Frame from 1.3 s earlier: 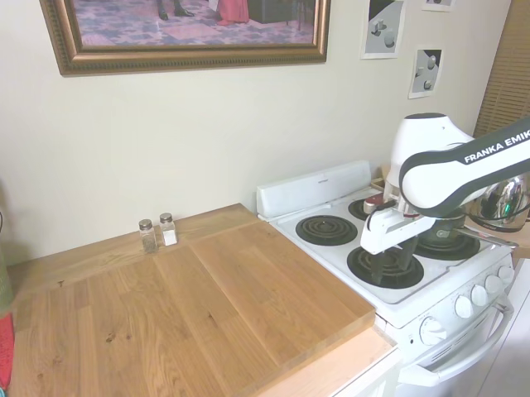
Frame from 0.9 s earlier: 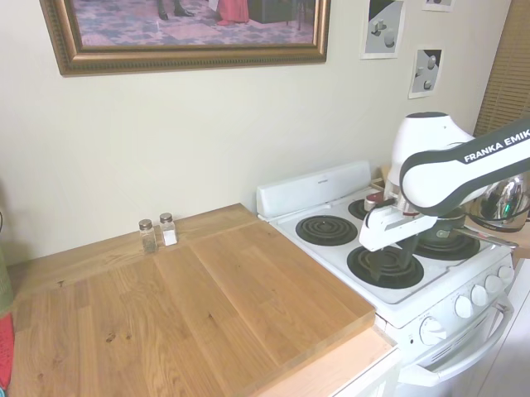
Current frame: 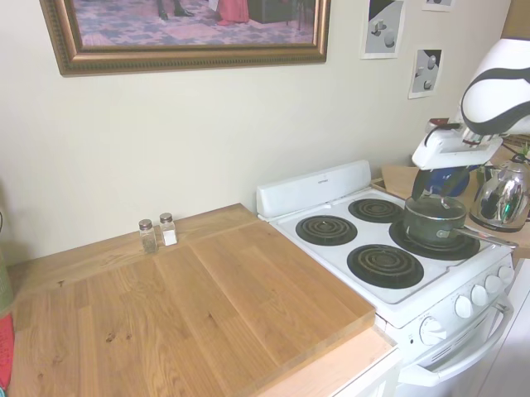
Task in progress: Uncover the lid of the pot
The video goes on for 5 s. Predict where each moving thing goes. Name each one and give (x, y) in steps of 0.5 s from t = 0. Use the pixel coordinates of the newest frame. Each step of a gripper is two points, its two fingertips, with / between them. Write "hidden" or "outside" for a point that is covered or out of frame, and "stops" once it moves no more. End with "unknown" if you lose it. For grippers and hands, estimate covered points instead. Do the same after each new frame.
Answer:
glass pot lid with metal handle: (436, 205) (436, 205) (436, 205) (436, 205) (436, 205) (435, 204) (433, 191) (397, 199) (327, 239) (280, 259) (270, 257)
robot gripper: (414, 199)/(443, 196) (422, 183)/(452, 185) (426, 190)/(455, 194) (429, 194)/(449, 196) (430, 194)/(445, 196) (434, 194)/(439, 195) (433, 179)/(438, 180) (395, 185)/(400, 184) (324, 225)/(329, 223) (279, 245)/(284, 243) (270, 244)/(276, 241)

